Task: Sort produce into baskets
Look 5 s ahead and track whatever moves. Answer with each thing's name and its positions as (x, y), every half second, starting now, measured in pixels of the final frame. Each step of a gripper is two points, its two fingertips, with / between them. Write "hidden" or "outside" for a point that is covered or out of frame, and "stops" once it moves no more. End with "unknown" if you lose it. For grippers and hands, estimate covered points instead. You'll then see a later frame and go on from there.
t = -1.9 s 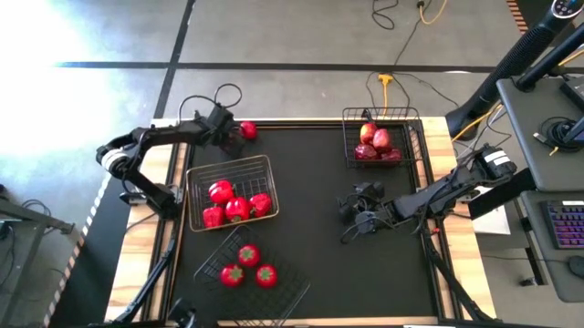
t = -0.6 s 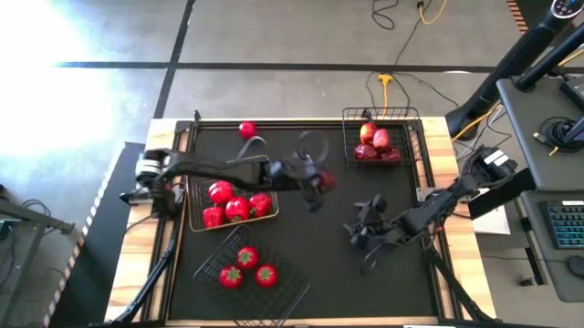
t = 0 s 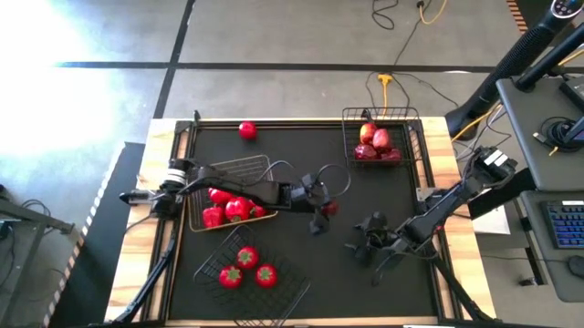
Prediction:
dark red apple: (328, 207) (323, 212) (321, 212) (319, 214) (321, 211) (330, 197) (360, 150) (363, 137) (355, 136) stops
red apple: (381, 139) (381, 139) (381, 139) (381, 139) (381, 139) (381, 139) (381, 139) hidden hidden hidden (393, 134)
left gripper: (332, 199)/(328, 216) (328, 204)/(323, 222) (327, 203)/(320, 222) (303, 202)/(310, 231) (292, 195)/(304, 220) (277, 174)/(293, 196) (243, 124)/(259, 142) (238, 122)/(255, 137) (233, 121)/(250, 132) (236, 122)/(251, 132) (240, 123)/(253, 134)
right gripper: (354, 226)/(345, 245) (348, 223)/(340, 244) (332, 210)/(327, 236) (320, 206)/(316, 225) (320, 202)/(316, 219) (330, 189)/(326, 205) (360, 142)/(355, 159) (361, 128)/(357, 145) (355, 126)/(352, 147) (350, 147)/(344, 167) (340, 166)/(332, 183)

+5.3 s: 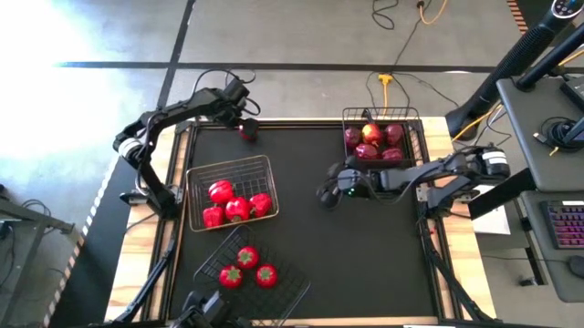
red tomato: (247, 130) (247, 128) (247, 130) (247, 130) (250, 130) (253, 128) (254, 128) (255, 123) (255, 199) (265, 234) (275, 269)
left gripper: (241, 125)/(255, 135) (240, 125)/(255, 133) (240, 125)/(257, 133) (241, 124)/(255, 138) (245, 122)/(256, 137) (250, 120)/(259, 134) (251, 119)/(260, 134) (253, 115)/(261, 131) (258, 190)/(255, 209) (271, 227)/(263, 243) (283, 263)/(271, 278)
right gripper: (330, 169)/(323, 187) (326, 169)/(320, 187) (325, 168)/(319, 186) (321, 168)/(318, 186) (317, 166)/(315, 185) (316, 166)/(314, 185) (314, 164)/(308, 184) (311, 163)/(303, 185) (308, 167)/(300, 189) (320, 202)/(313, 224) (332, 236)/(325, 259)

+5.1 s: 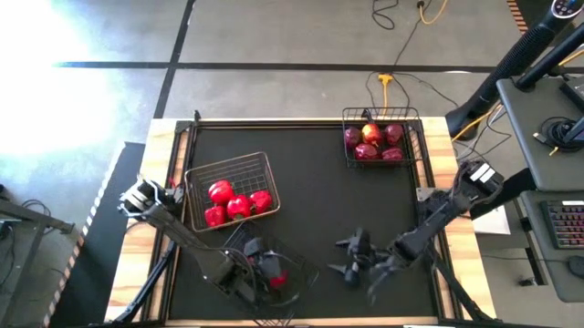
red tomato: (277, 276) (292, 284) stops
left gripper: (286, 271)/(273, 285) (287, 265)/(272, 292) (278, 267)/(264, 293) (276, 239)/(266, 271) (278, 214)/(272, 246) (279, 189)/(279, 221) (259, 172)/(263, 209) (237, 161)/(243, 198) (219, 168)/(224, 196) (220, 178)/(224, 201) (228, 186)/(228, 210)
right gripper: (335, 243)/(328, 266) (340, 252)/(334, 274) (339, 248)/(335, 274) (350, 232)/(345, 261) (360, 200)/(343, 216) (346, 189)/(332, 208) (332, 197)/(329, 219) (320, 202)/(326, 228) (328, 206)/(338, 234) (354, 203)/(365, 230) (377, 183)/(387, 212)

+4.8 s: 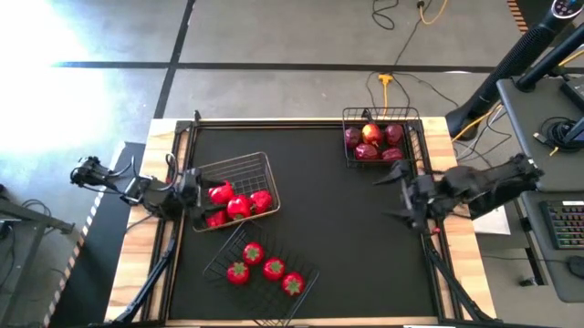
left gripper: (225, 183)/(227, 207) (231, 190)/(230, 215) stops

